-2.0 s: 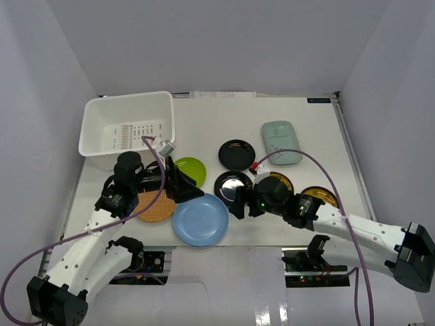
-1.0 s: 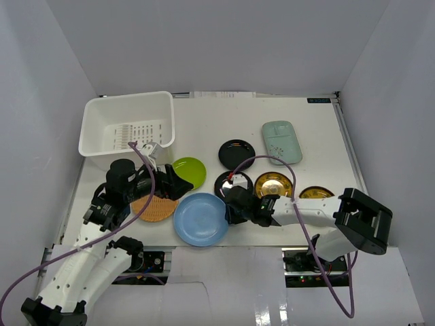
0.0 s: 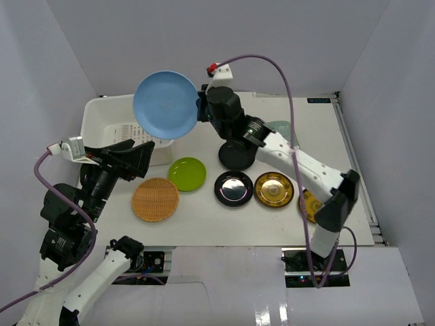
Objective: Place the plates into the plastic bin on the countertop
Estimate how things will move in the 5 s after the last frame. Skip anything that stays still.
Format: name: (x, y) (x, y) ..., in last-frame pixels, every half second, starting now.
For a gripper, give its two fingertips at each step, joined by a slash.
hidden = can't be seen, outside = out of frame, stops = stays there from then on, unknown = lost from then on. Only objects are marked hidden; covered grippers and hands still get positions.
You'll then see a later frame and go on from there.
blue plate: (166, 105) (134, 115) (132, 132) (141, 135) stops
orange woven plate: (155, 200) (155, 200) (155, 200) (155, 200) (155, 200) (155, 200) (155, 200) (154, 197) (159, 195) (162, 195) (173, 190)
robot's left gripper: (134, 138)/(153, 140) (126, 147)/(146, 144) (133, 169)/(153, 162) (145, 197)/(162, 183) (144, 224)/(158, 205) (141, 227)/(156, 208) (151, 232)/(162, 213) (154, 220)/(158, 211) (157, 217)/(158, 214) (154, 209)/(155, 207) (153, 205)/(154, 204)
robot's right gripper: (196, 100)/(196, 100) (162, 109)/(162, 109) (150, 127)/(156, 124) (166, 121)/(181, 113) (206, 171)/(218, 163) (217, 177)/(229, 169) (217, 183)/(229, 174) (216, 188)/(226, 180) (215, 190)/(225, 181) (215, 191)/(225, 182) (219, 185)/(230, 178)

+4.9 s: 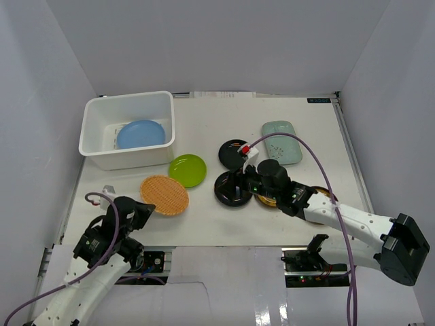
orange woven plate: (164, 195) (193, 177) (195, 110) (160, 115) (134, 121) (140, 129) (143, 134) stops
robot's left gripper: (152, 206)/(153, 205) (171, 188)/(171, 187) (178, 121)/(179, 120) (119, 112)/(120, 111) (122, 129)/(122, 128) (122, 140)/(127, 133) (117, 140)/(129, 125) (133, 141)/(146, 132) (158, 188)/(165, 178) (168, 191)/(173, 182) (172, 186)/(176, 181)
robot's right gripper: (217, 188)/(228, 181) (227, 178)/(239, 172) (242, 184)/(254, 179) (242, 185)/(255, 180) (242, 187)/(255, 183) (243, 189)/(255, 185) (243, 192)/(256, 188) (246, 190)/(258, 187) (248, 191)/(259, 189) (248, 193)/(258, 191) (249, 196)/(259, 195)

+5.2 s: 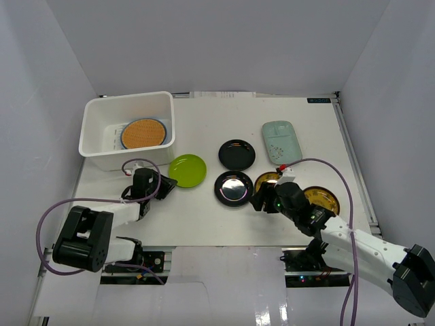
lime green plate: (187, 170) (187, 171) (183, 160) (167, 114) (139, 118) (135, 130) (141, 134) (142, 134) (143, 134) stops
black plate: (233, 189) (233, 189) (233, 189) (230, 191) (228, 170) (206, 146) (168, 119) (138, 120) (117, 144) stops
robot's left gripper: (173, 185)/(175, 180) (171, 180)/(171, 180) (169, 173)/(169, 173) (152, 115)/(152, 115) (123, 128)/(123, 128) (119, 138)/(119, 138) (109, 134)/(121, 118) (133, 97)/(145, 86) (142, 97)/(154, 88) (158, 103)/(170, 95) (213, 150)/(228, 146)
robot's right gripper: (250, 199)/(263, 199) (246, 202)/(257, 206) (244, 199)/(251, 203) (245, 198)/(245, 198) (250, 175)/(250, 175) (228, 150)/(228, 150) (189, 121)/(189, 121) (152, 118)/(152, 118) (139, 134)/(148, 133) (161, 130)/(169, 128) (285, 127)/(293, 131)

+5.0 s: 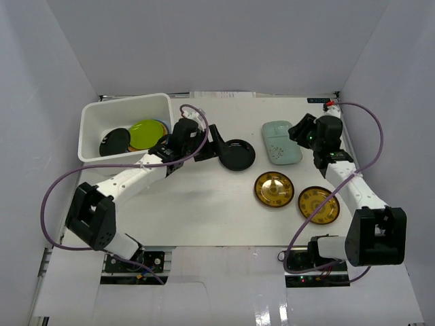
black plate: (237, 155) (237, 155) (236, 157) (234, 162) (208, 125) (154, 126) (139, 135) (142, 135) (144, 134) stops
yellow patterned plate: (274, 190) (274, 190) (274, 190) (274, 190) (269, 190) (253, 171) (205, 141) (160, 126) (134, 136) (128, 149) (127, 149)
robot's left gripper: (213, 153)/(229, 149) (213, 167)/(227, 163) (219, 160)/(229, 156) (221, 157)/(221, 157) (196, 127)/(196, 127) (127, 128)/(127, 128) (116, 144)/(116, 144) (103, 135)/(117, 118) (127, 100)/(141, 89) (146, 111)/(155, 101) (192, 121)/(203, 116)
robot's right gripper: (289, 129)/(298, 133) (296, 151)/(304, 155) (287, 180)/(294, 186) (283, 199)/(291, 205) (282, 201)/(283, 202) (275, 184)/(275, 184) (223, 144)/(223, 144) (174, 119)/(174, 119) (152, 131)/(152, 131) (142, 138)/(152, 135) (220, 114)/(223, 114)

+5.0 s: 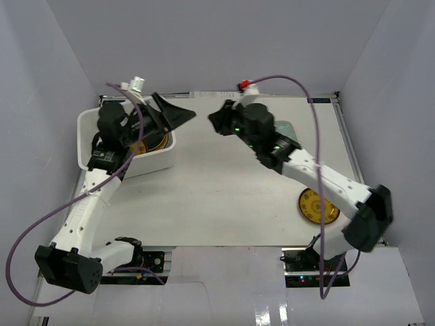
yellow patterned plate: (319, 205) (319, 205) (319, 205) (319, 207) (265, 161) (171, 127) (133, 131) (146, 141) stops
mint rectangular plate: (281, 143) (281, 143) (281, 143) (281, 143) (281, 143) (281, 143) (281, 143) (281, 143) (281, 143) (276, 147) (260, 142)
robot's left gripper: (184, 117)/(194, 112) (256, 187)/(273, 188) (285, 202)/(295, 204) (303, 200)/(303, 200) (264, 183)/(264, 183) (128, 116)/(128, 116) (119, 140)/(119, 140) (112, 147)/(126, 131) (164, 124)/(181, 118) (194, 143)/(204, 153) (219, 156)/(231, 160)
robot's right gripper: (210, 115)/(213, 115) (309, 122)/(314, 123) (304, 135)/(308, 135) (300, 140)/(304, 140) (296, 137)/(300, 137) (285, 141)/(289, 140) (272, 146)/(278, 146) (291, 140)/(305, 144) (292, 141)/(303, 145) (287, 148)/(287, 148) (273, 139)/(273, 139)

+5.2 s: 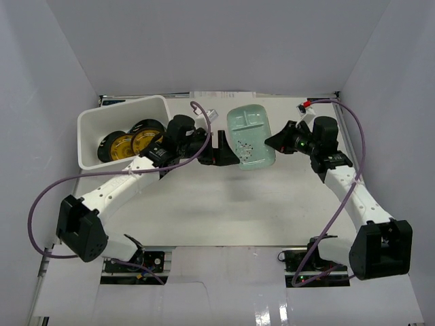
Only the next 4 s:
mint rectangular plate: (251, 137) (248, 146) (202, 124) (139, 115) (129, 126) (132, 135) (140, 136) stops
robot's left gripper: (223, 158)/(239, 160) (235, 159)/(236, 158) (213, 143)/(213, 143) (125, 126)/(125, 126) (126, 141)/(126, 141) (126, 146)/(128, 142) (118, 145)/(128, 128) (119, 119)/(132, 106) (177, 138)/(186, 144)
robot's right gripper: (266, 140)/(266, 140) (261, 156)/(261, 156) (255, 151)/(266, 150) (257, 155)/(268, 152) (257, 162)/(268, 160) (258, 164)/(270, 161) (261, 164)/(273, 162) (271, 150)/(285, 150) (309, 139)/(330, 136)

